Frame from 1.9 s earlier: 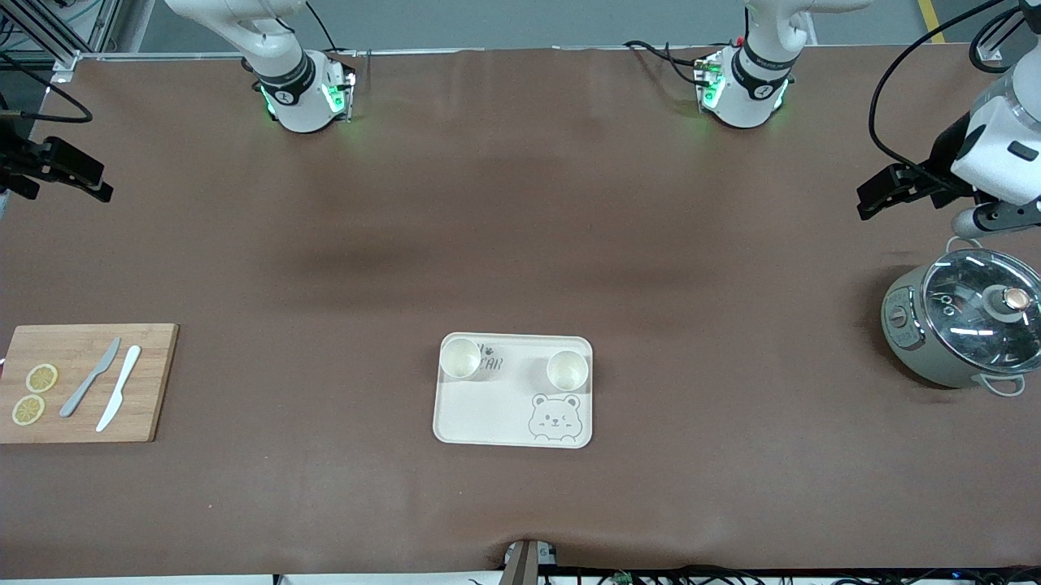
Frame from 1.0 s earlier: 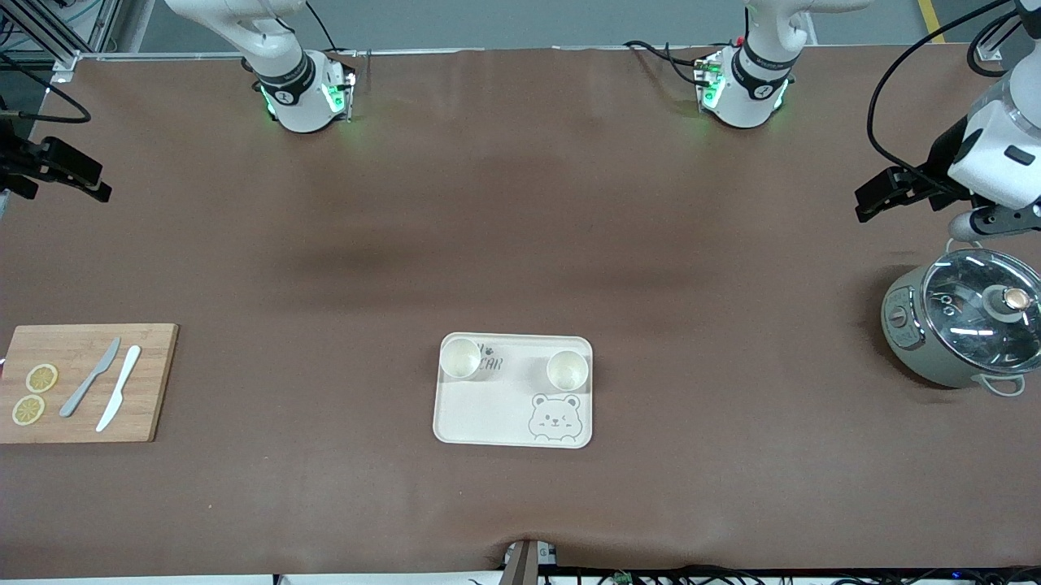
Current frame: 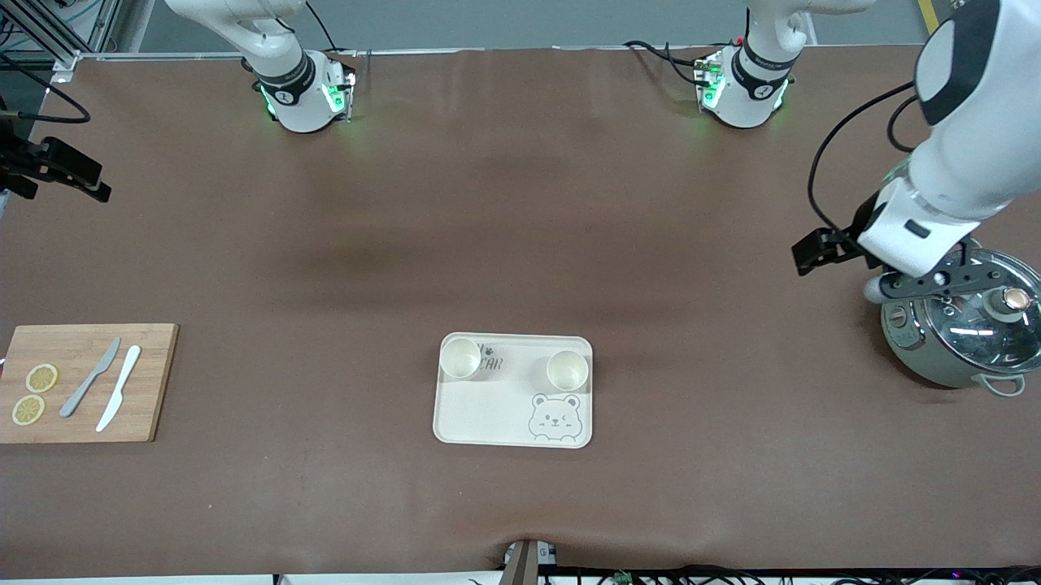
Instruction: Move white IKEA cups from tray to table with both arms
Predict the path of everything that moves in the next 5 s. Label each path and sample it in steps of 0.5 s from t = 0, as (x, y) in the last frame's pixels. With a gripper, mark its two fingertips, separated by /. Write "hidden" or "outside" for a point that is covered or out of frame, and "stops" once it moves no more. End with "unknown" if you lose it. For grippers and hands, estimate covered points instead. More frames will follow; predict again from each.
white cup: (568, 369) (568, 369) (568, 369) (568, 369) (568, 369) (568, 369) (568, 369) (568, 369) (583, 364) (615, 356) (676, 343)
robot's left gripper: (802, 270)/(865, 263) (732, 303)/(790, 297) (654, 358)/(707, 348) (602, 393)/(650, 381) (591, 404)/(638, 392) (564, 391)/(608, 379) (569, 374)/(597, 366) (577, 368)/(584, 366) (586, 365)/(587, 365) (632, 352)/(634, 352) (696, 334)/(698, 334)
robot's right gripper: (38, 193)/(106, 196) (38, 193)/(106, 196) (38, 193)/(106, 196) (38, 193)/(106, 196) (38, 193)/(106, 196) (37, 197)/(104, 200) (45, 205)/(111, 208) (61, 217)/(125, 221) (109, 253)/(168, 254) (184, 293)/(237, 292) (265, 323)/(310, 329)

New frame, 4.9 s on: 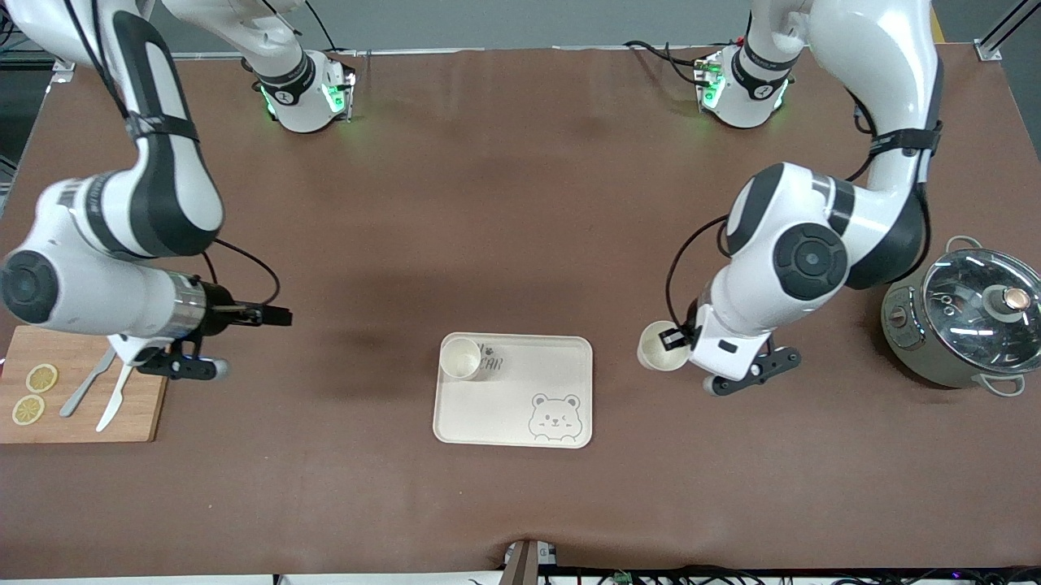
white cup: (662, 346) (711, 335) (726, 326) (741, 321) (748, 325) (753, 333) stops
white cup: (462, 357) (462, 357) (462, 357) (462, 357) (461, 354) (429, 341) (303, 323) (268, 309) (250, 299) stops
robot's left gripper: (681, 340)/(682, 340) (729, 327)/(730, 326) (752, 327)/(754, 327) (757, 305)/(758, 305) (765, 321)/(766, 320) (769, 326)/(770, 325) (762, 332)/(784, 321) (811, 317)/(859, 301) (896, 263)/(956, 250) (913, 239)/(979, 227) (915, 215)/(984, 204)
robot's right gripper: (241, 315)/(288, 319) (325, 333)/(368, 344) (403, 331)/(443, 346) (435, 334)/(461, 344) (447, 348)/(448, 349) (413, 335)/(414, 335) (285, 322)/(286, 322) (231, 303)/(232, 302) (229, 299)/(230, 298) (223, 297)/(229, 297) (187, 320)/(224, 312)

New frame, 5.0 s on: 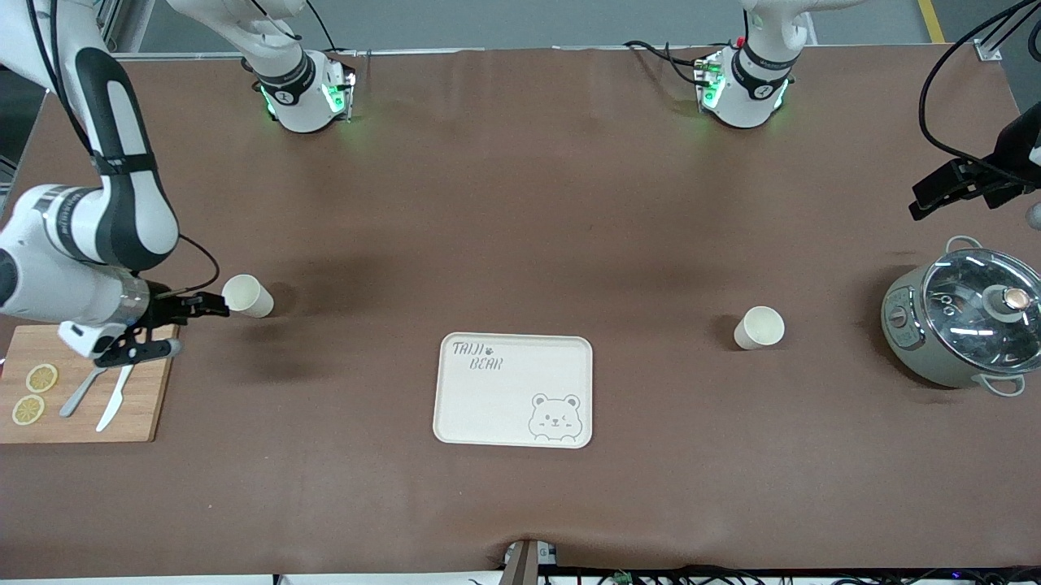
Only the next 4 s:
robot's left gripper: (915, 215)/(984, 204) (906, 215)/(974, 205) (894, 199)/(963, 191) (887, 209)/(956, 202) (882, 218)/(950, 210) stops
robot's right gripper: (187, 320)/(224, 312) (104, 334)/(164, 317) (71, 257)/(135, 255) (27, 192)/(95, 190) (30, 198)/(98, 196) (39, 199)/(107, 196) stops

